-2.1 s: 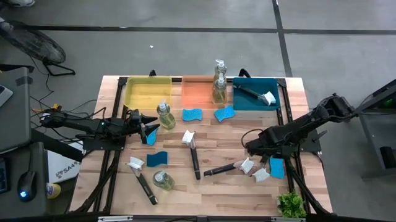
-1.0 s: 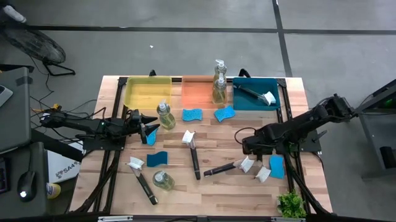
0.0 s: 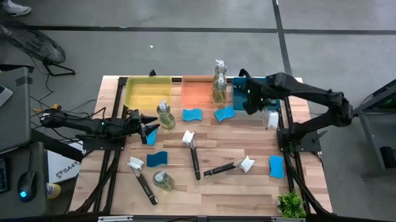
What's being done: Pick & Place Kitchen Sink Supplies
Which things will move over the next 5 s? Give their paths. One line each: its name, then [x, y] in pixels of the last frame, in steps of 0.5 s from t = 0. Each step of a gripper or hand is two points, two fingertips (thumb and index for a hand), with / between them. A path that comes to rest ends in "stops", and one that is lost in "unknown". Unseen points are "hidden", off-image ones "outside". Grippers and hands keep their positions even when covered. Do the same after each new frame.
dish brush with black handle: [260, 105] [258, 94] [257, 90] [257, 90] [258, 91] [257, 92] [256, 94] stops
hand on the left: outside [256, 221]/[267, 212] [252, 218]/[259, 204] [249, 213]/[257, 199] [250, 213]/[259, 199] outside outside outside outside outside outside
robot's right gripper: [258, 103]/[261, 101] [257, 88]/[259, 85] [257, 88]/[258, 85] [257, 89]/[258, 85] [258, 90]/[259, 86] [258, 91]/[260, 85] [260, 89]/[263, 83] [256, 104]/[258, 97] [253, 125]/[252, 118] [243, 153]/[240, 144] [237, 168]/[234, 157]

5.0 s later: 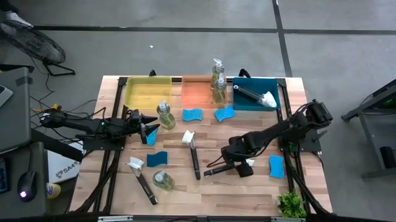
dish brush with black handle: [230, 168] [230, 168] [230, 167] [230, 161] [244, 130] [254, 106] [260, 91] [260, 92] [260, 95] stops
robot's right gripper: [237, 168]/[234, 157] [237, 171]/[234, 161] [235, 166]/[234, 159] [236, 162]/[235, 157] [251, 136]/[252, 131] [266, 104]/[267, 99] [268, 90]/[268, 85] [268, 90]/[268, 84] [265, 94]/[263, 88] [264, 94]/[263, 87] [259, 93]/[261, 84]

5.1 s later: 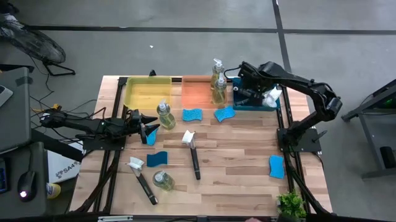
dish brush with black handle: [193, 154] [193, 154] [193, 154] [193, 154] [193, 154] [193, 154] [193, 154] [193, 154] [194, 154] [198, 154] [206, 155]
robot's right gripper: [257, 96]/[261, 87] [247, 120]/[255, 115] [235, 136]/[243, 131] [216, 149]/[223, 144] [200, 152]/[207, 147] [192, 152]/[201, 148] [191, 154]/[201, 149] [187, 157]/[198, 152] [189, 159]/[199, 154] [196, 159]/[207, 153] [208, 162]/[218, 156]

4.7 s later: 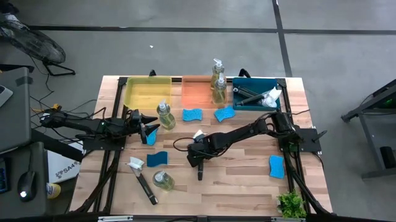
dish brush with black handle: [200, 154] [210, 156] [212, 157] [215, 158] [220, 157] [237, 141] [249, 126] [254, 106] [257, 90] [255, 88] [254, 90]
robot's right gripper: [201, 159]/[212, 153] [210, 163]/[219, 157] [212, 163]/[218, 159] [217, 163]/[220, 160] [220, 159]/[222, 156] [236, 142]/[239, 140] [247, 128]/[251, 127] [253, 105]/[257, 106] [257, 87]/[259, 90] [254, 85]/[256, 88] [251, 87]/[253, 90]

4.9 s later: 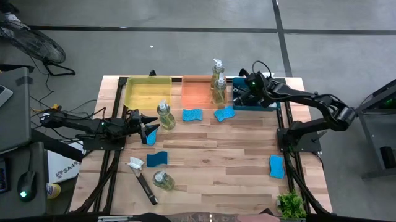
robot's right gripper: [251, 87]/[254, 90] [250, 87]/[253, 91] [248, 85]/[253, 90] [245, 87]/[251, 90] [241, 105]/[246, 102] [247, 121]/[249, 114] [251, 126]/[252, 118] [249, 132]/[249, 124] stops

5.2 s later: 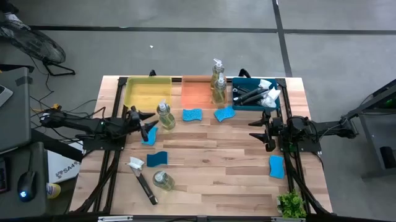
robot's left gripper: [155, 114]/[158, 120] [153, 108]/[159, 119] [153, 105]/[159, 118] [156, 104]/[162, 117] [159, 106]/[166, 118] [162, 105]/[171, 116] [164, 104]/[173, 115] [165, 105]/[172, 114] [165, 106]/[172, 114] [165, 106]/[173, 115] [169, 106]/[175, 116]

